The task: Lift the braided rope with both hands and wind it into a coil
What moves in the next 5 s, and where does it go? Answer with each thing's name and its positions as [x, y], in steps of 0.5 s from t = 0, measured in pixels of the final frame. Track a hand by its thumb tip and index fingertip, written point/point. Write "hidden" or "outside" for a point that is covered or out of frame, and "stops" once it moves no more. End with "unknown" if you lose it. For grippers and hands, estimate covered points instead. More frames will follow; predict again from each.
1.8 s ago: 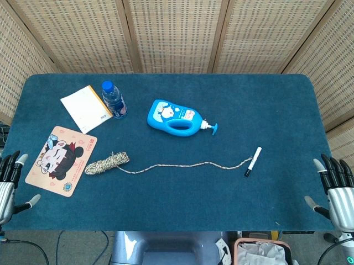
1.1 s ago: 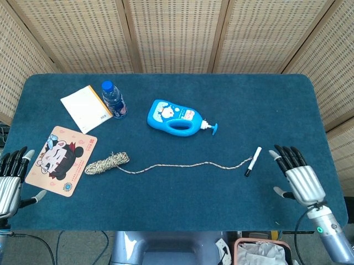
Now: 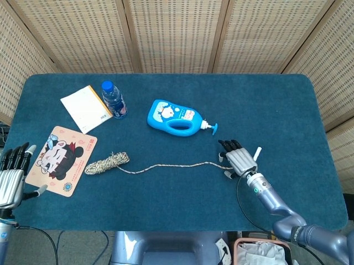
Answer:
braided rope: [135, 165] [135, 165] [135, 165] [135, 165] [135, 165] [136, 165] [137, 165] [137, 165] [138, 161] [145, 155] [158, 151]
left robot hand: [46, 186]/[35, 146] [47, 186]/[37, 146] [48, 186]/[37, 146] [48, 186]/[37, 146] [65, 181]/[60, 142] [88, 177]/[88, 144] [101, 174]/[101, 152] [104, 171]/[102, 155] [105, 165]/[105, 153] [119, 152]/[120, 141] [137, 144]/[141, 133]
right robot hand: [225, 172]/[221, 161] [225, 172]/[222, 163] [225, 170]/[223, 165] [225, 169]/[224, 165] [228, 170]/[227, 166] [232, 170]/[231, 167] [233, 171]/[232, 167] [233, 171]/[232, 167] [234, 172]/[233, 168] [223, 179]/[221, 176] [211, 178]/[210, 174]

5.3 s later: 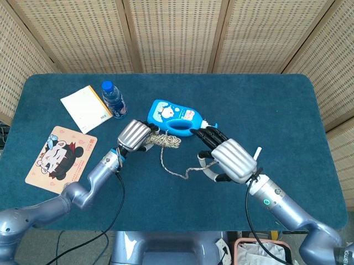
braided rope: [171, 151] [181, 152] [185, 144] [191, 143] [189, 147] [188, 135] [193, 128] [197, 129] [197, 138] [196, 144] [195, 150]
left robot hand: [153, 144]/[158, 133] [173, 150]/[179, 140] [177, 159]/[182, 147] [173, 164]/[181, 153] [169, 161]/[177, 149] [175, 142]/[179, 128] [182, 130]/[184, 116] [187, 128]/[188, 115] [189, 137]/[190, 125] [187, 146]/[192, 135] [184, 155]/[190, 144]
right robot hand: [205, 170]/[203, 166] [193, 155]/[192, 150] [196, 102]/[197, 97] [220, 84]/[222, 79] [233, 101]/[235, 97] [230, 128]/[231, 123] [228, 153]/[229, 148] [219, 171]/[219, 167] [203, 171]/[203, 166] [199, 146]/[199, 141] [207, 124]/[207, 119]

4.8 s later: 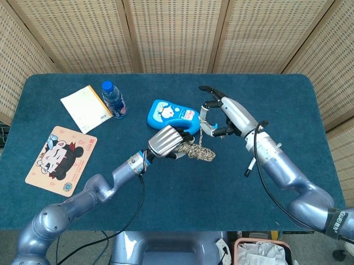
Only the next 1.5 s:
braided rope: [196, 148] [193, 152] [190, 140] [192, 135]
left robot hand: [186, 152]/[192, 141] [180, 158]/[187, 147] [180, 144]/[183, 131] [183, 139]/[184, 126]
right robot hand: [201, 125]/[202, 120] [216, 122]/[216, 118] [218, 142]/[218, 137] [213, 156]/[214, 146]

